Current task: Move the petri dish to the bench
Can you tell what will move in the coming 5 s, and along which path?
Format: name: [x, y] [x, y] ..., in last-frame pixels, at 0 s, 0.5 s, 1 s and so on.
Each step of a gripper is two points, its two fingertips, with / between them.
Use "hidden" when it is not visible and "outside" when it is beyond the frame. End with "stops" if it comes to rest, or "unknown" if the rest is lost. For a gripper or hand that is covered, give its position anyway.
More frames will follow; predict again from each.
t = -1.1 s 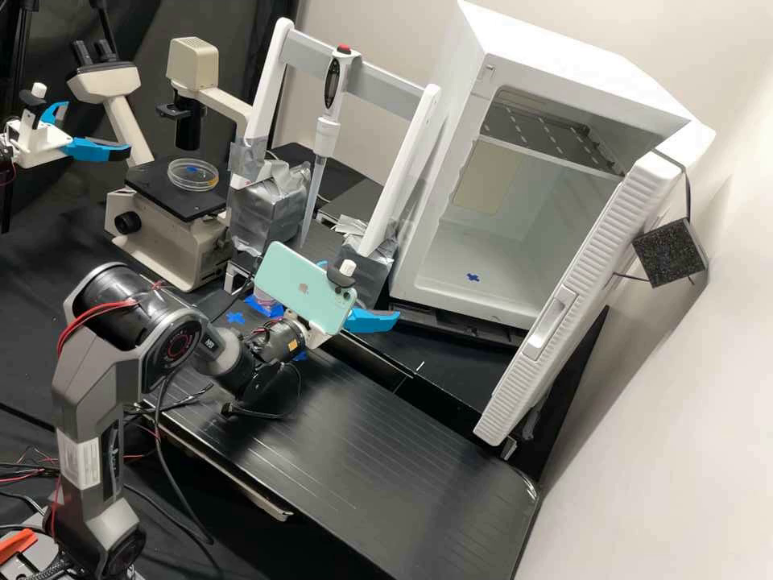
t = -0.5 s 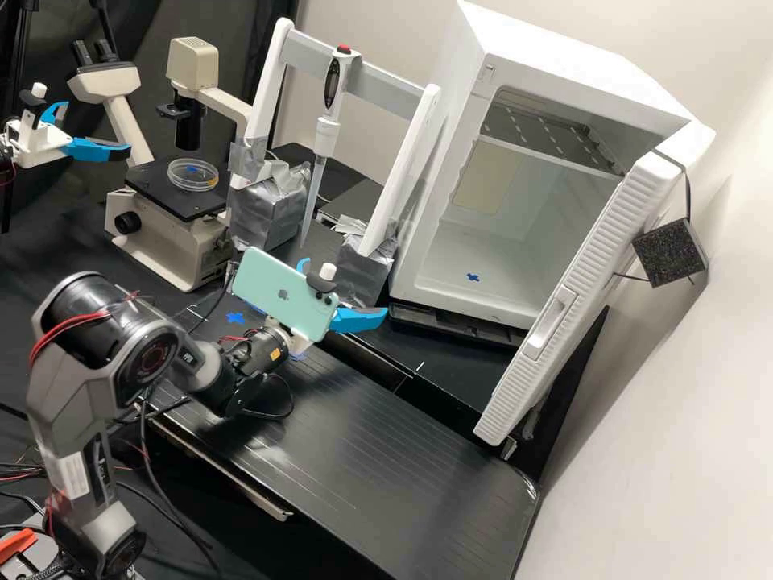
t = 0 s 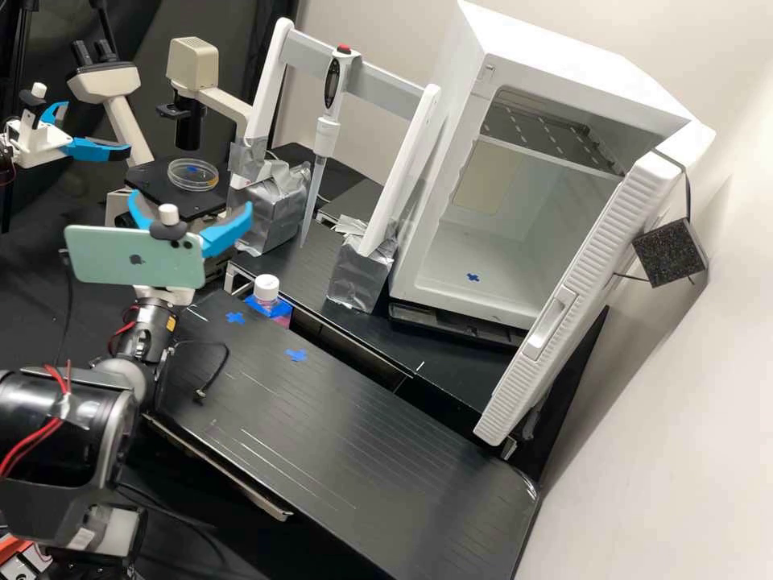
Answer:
robot's right gripper: [248, 209]/[148, 196] [192, 154]/[91, 157] [202, 151]/[110, 149] [225, 157]/[142, 144] [232, 173]/[154, 158] [233, 177]/[155, 165] [236, 182]/[160, 164] [237, 182]/[162, 163] [221, 175]/[177, 163] [222, 180]/[179, 169] [224, 182]/[181, 170]

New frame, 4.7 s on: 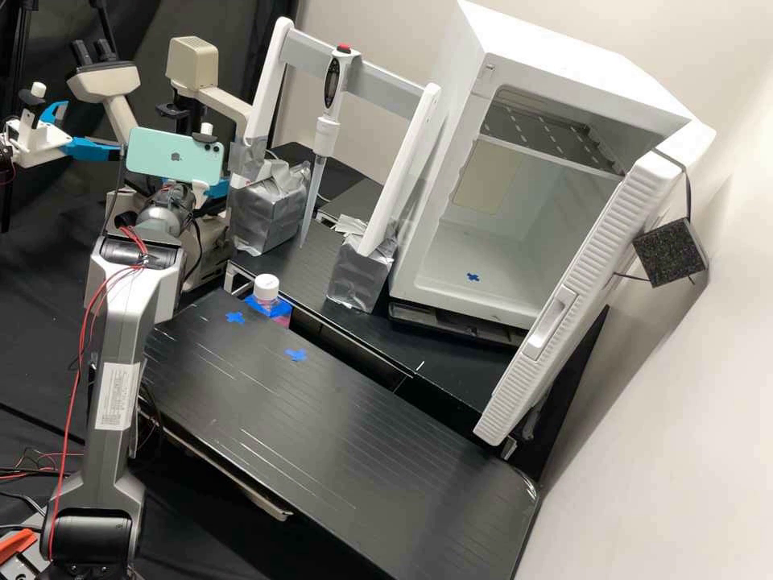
clear petri dish: hidden hidden hidden hidden hidden hidden [232, 275] [271, 316] [290, 339] [296, 347] [297, 350]
robot's right gripper: [224, 182]/[180, 170] [224, 182]/[181, 170] [218, 183]/[173, 172] [206, 173]/[156, 164] [198, 188]/[143, 182] [226, 248]/[171, 241] [266, 282]/[212, 267] [301, 331]/[252, 309] [319, 356]/[272, 332] [325, 363]/[278, 340] [339, 377]/[257, 338]

